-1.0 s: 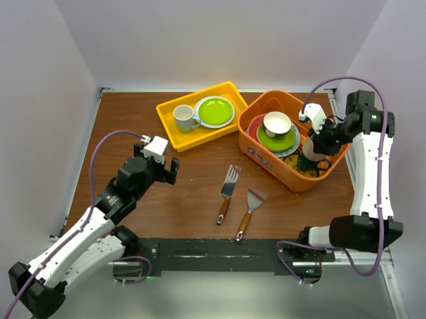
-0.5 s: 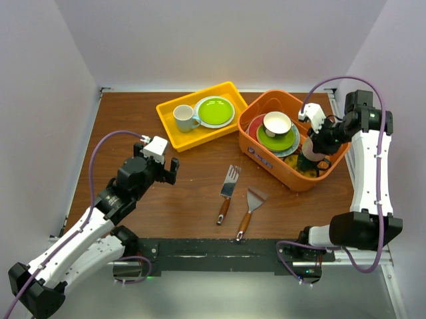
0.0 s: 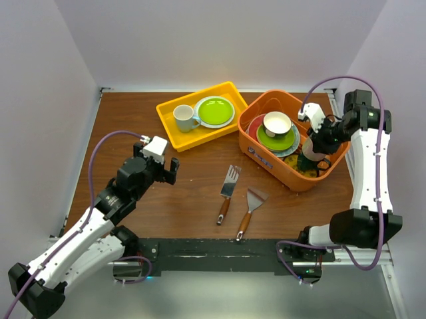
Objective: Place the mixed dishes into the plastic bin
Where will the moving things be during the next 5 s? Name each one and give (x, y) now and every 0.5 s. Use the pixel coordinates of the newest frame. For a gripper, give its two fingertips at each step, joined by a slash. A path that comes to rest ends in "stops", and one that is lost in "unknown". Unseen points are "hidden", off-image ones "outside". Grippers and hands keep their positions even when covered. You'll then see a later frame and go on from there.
pale pink mug: (314, 148) (315, 146) (309, 143) (294, 150) (292, 157) (293, 158) (295, 141) (309, 135) (314, 141) stops
robot's right gripper: (314, 150)/(315, 148) (316, 147)/(317, 146) (310, 142)/(311, 141) (293, 153)/(293, 152) (290, 166)/(290, 165) (290, 165)/(291, 164) (295, 142)/(296, 140) (304, 134)/(305, 133) (309, 141)/(310, 140) (307, 144)/(312, 140) (307, 139)/(323, 128)

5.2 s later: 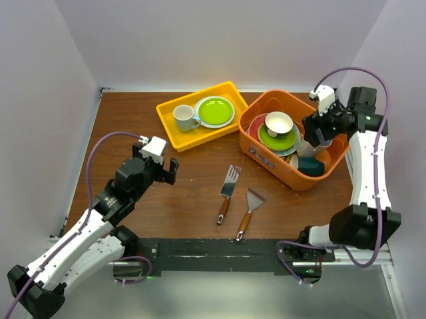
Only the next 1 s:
robot's left gripper: (154, 153)/(178, 163) (154, 151)/(178, 161) (145, 136)/(171, 145)
robot's right gripper: (305, 138)/(324, 124) (302, 127)/(327, 118) (311, 118)/(339, 119)

